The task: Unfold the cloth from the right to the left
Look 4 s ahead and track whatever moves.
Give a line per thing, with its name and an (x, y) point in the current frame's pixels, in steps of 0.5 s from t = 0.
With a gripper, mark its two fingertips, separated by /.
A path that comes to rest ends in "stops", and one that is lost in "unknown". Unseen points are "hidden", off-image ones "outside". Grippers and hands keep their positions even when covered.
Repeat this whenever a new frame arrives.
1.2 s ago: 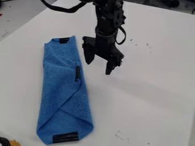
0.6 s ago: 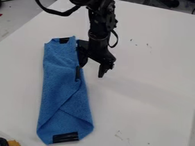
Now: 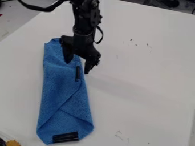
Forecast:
blue cloth: (64, 92) (64, 92) (64, 92) (64, 92) (64, 92) (63, 92) (57, 92) (52, 91) (49, 91)
black robot gripper: (67, 63)/(86, 74) (62, 66)/(80, 76) (64, 67)/(82, 77) (65, 68)/(82, 76) (63, 67)/(74, 72) (62, 67)/(67, 68) (35, 72)/(39, 72) (13, 82)/(16, 82) (1, 87)/(4, 88)

